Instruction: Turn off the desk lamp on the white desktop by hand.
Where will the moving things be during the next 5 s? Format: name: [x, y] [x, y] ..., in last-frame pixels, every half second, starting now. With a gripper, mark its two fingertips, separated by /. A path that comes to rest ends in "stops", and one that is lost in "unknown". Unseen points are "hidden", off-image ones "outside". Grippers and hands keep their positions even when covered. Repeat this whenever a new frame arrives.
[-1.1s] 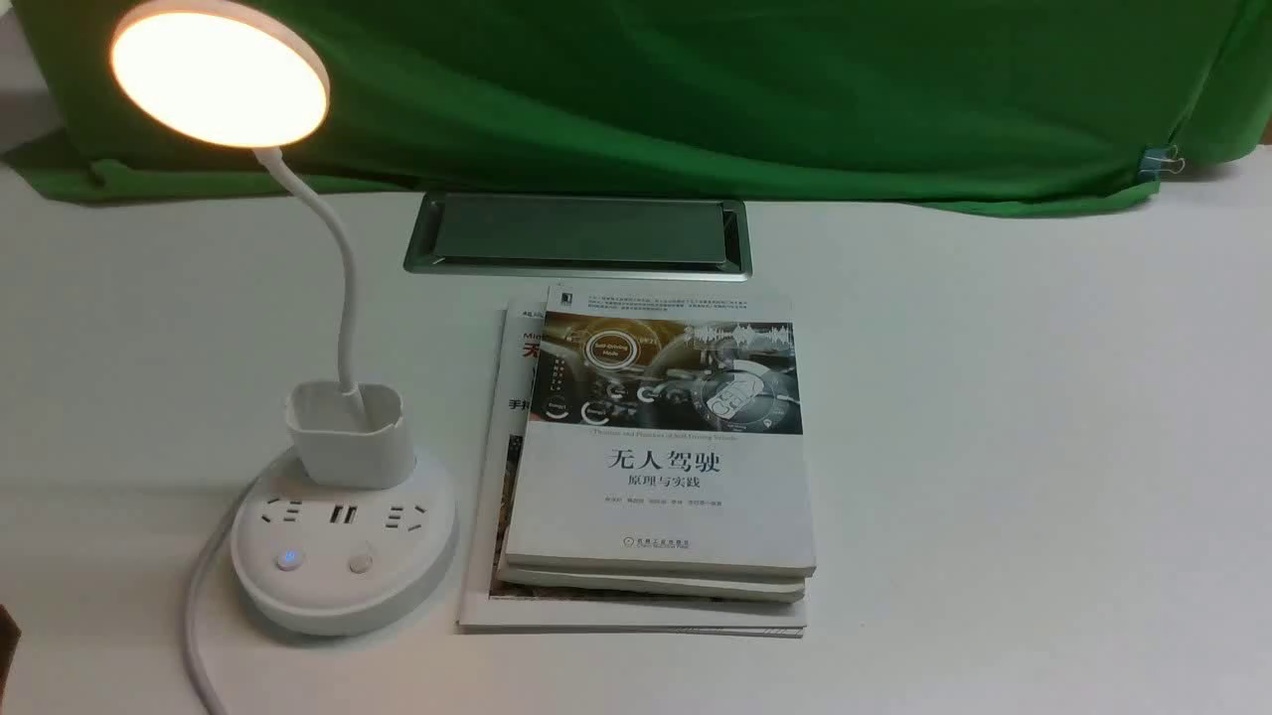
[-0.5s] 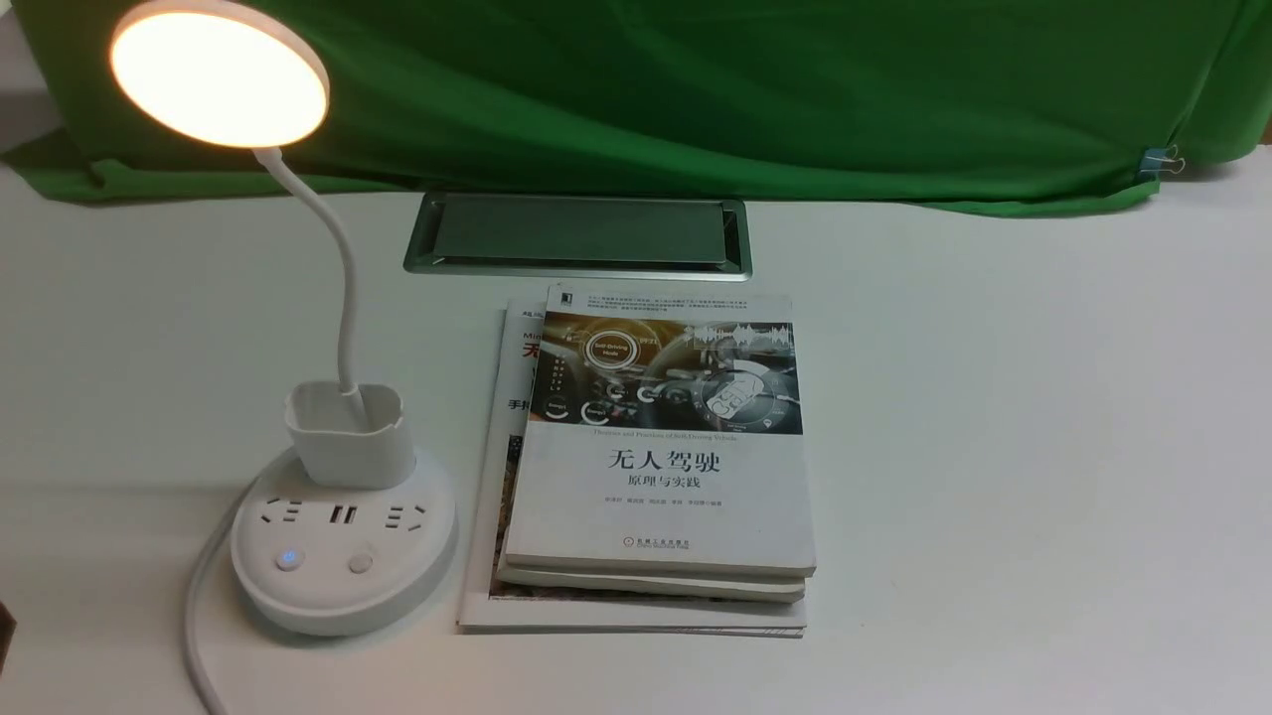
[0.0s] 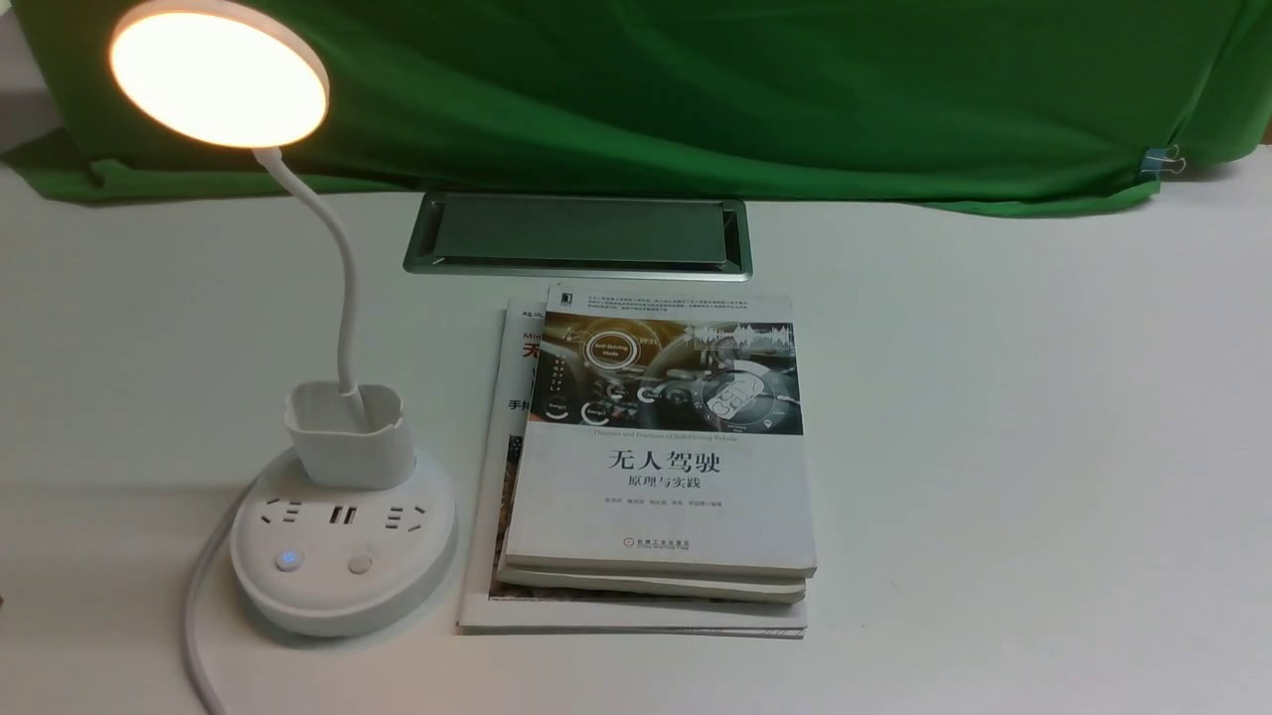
robot's left gripper: outside outside outside [280, 521]/[287, 522] [360, 555]/[367, 557] [363, 518]/[370, 520] [367, 562]/[373, 563] [357, 520]/[364, 522] [366, 555]/[373, 557] [223, 429]/[232, 430] outside

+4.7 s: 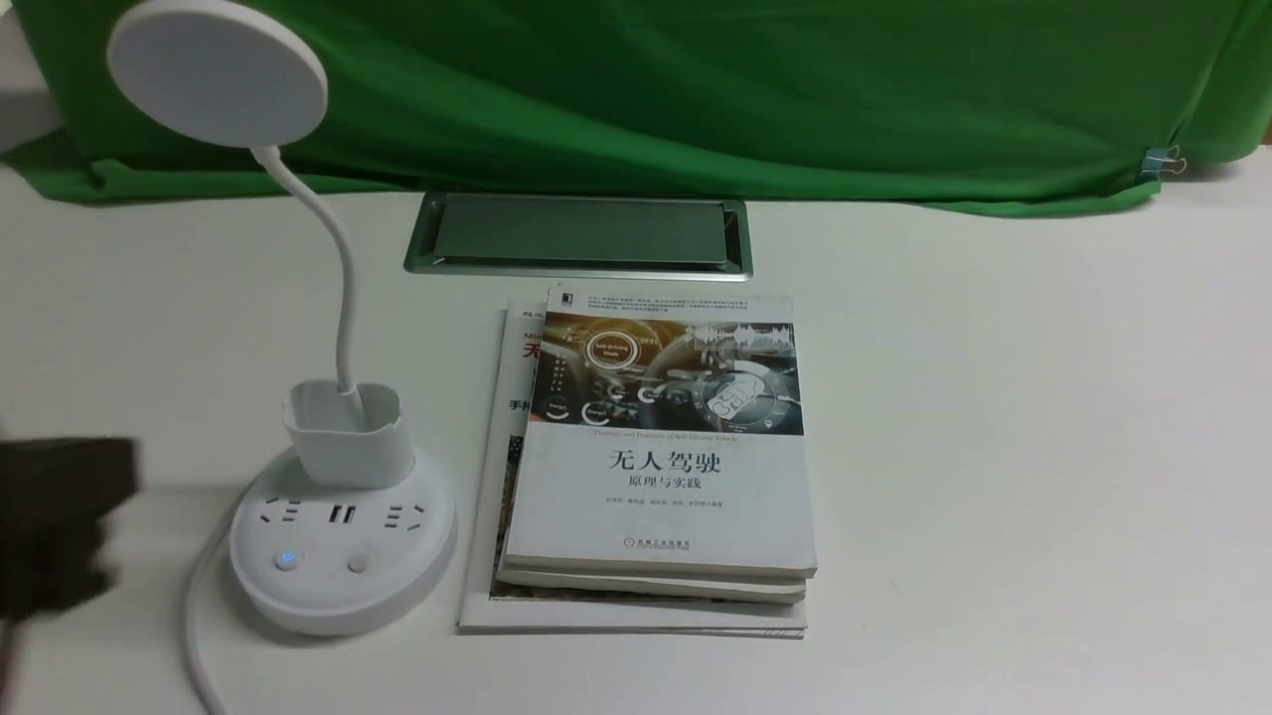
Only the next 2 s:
robot's left gripper: [104, 462]/[115, 463] outside outside outside/[1, 637] outside/[3, 637]

